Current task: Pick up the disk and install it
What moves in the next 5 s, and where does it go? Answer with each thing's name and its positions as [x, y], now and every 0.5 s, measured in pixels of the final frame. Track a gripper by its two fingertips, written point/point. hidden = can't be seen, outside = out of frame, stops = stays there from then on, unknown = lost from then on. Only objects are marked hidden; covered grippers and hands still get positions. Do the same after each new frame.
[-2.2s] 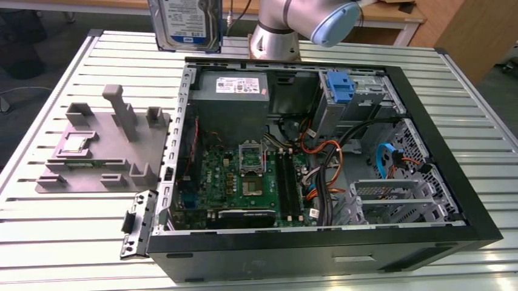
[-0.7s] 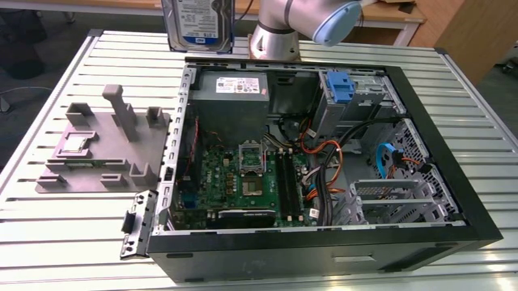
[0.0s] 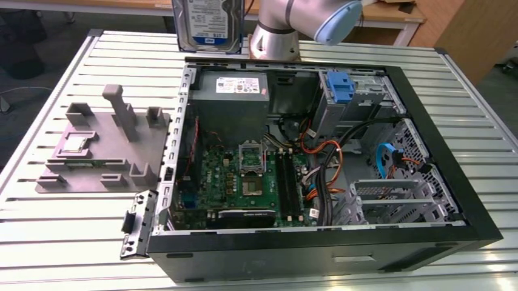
hard disk in blue caddy: [209, 7] [210, 7] [211, 7] [211, 8] [212, 9] [214, 9] [219, 9] [224, 10] [227, 10] stops

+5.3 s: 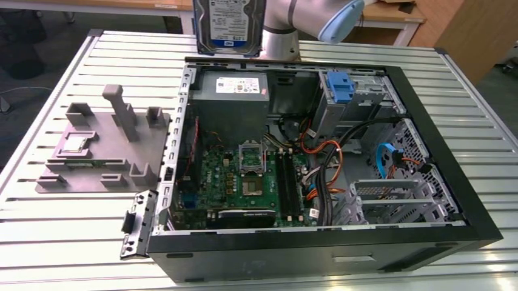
hard disk in blue caddy: [230, 10] [230, 10] [231, 10] [232, 11] [232, 14] [233, 16] [233, 17] [235, 17] [238, 18] [244, 19] [251, 19]

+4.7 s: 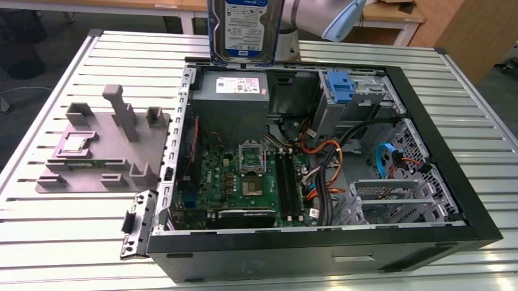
hard disk in blue caddy: [247, 19] [255, 20] [264, 21] [270, 22] [274, 23] [278, 24] [282, 25] [285, 28] [286, 30] [287, 33] [288, 37]
gripper: outside outside outside outside outside outside outside outside/[290, 2] outside/[292, 5] outside/[293, 8] [291, 1]/[293, 11]

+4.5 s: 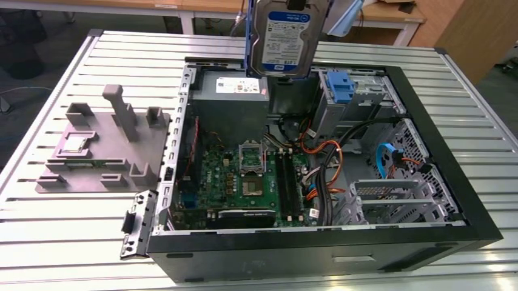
hard disk in blue caddy: [287, 33] [288, 37] [289, 41] [290, 47] [291, 53] [292, 59] [293, 65] [294, 71] [295, 76] [297, 81] [298, 87]
gripper: outside/[293, 8] [291, 1]/[293, 11] [292, 5]/[294, 16] [293, 11]/[296, 22] [295, 17]/[297, 28] [296, 23]/[298, 35] [297, 29]/[299, 41] [298, 34]/[301, 47] [299, 40]/[302, 53] [300, 45]/[303, 59] [301, 50]/[304, 64]

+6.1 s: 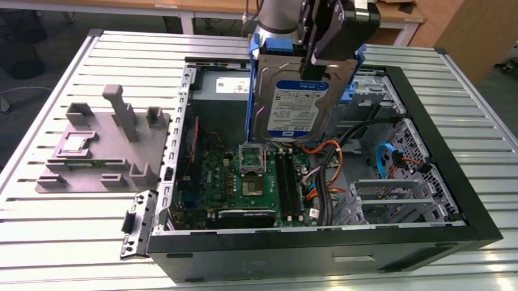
hard disk in blue caddy: [300, 99] [301, 103] [302, 107] [303, 109] [309, 110] [316, 111] [322, 111] [327, 112] [329, 113] stops
gripper: [304, 61]/[307, 77] [305, 66]/[308, 82] [306, 69]/[309, 86] [307, 72]/[310, 89] [311, 73]/[314, 89] [319, 73]/[323, 90] [327, 74]/[332, 90] [334, 74]/[339, 91] [336, 75]/[341, 92] stops

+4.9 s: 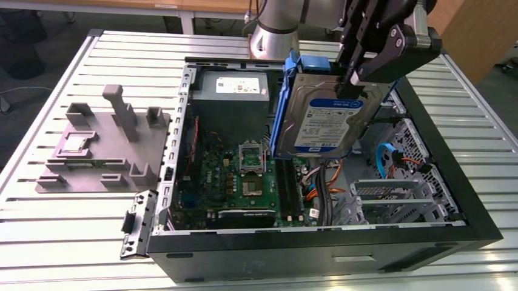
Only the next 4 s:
hard disk in blue caddy: [333, 115] [333, 115] [333, 117] [334, 119] [335, 121] [336, 121] [336, 121] [341, 122] [346, 122]
gripper: [337, 77]/[342, 94] [337, 77]/[342, 94] [338, 80]/[343, 97] [339, 82]/[344, 100] [339, 83]/[344, 101] [339, 83]/[345, 101] [341, 84]/[346, 101] [345, 84]/[350, 101] [352, 84]/[358, 102]

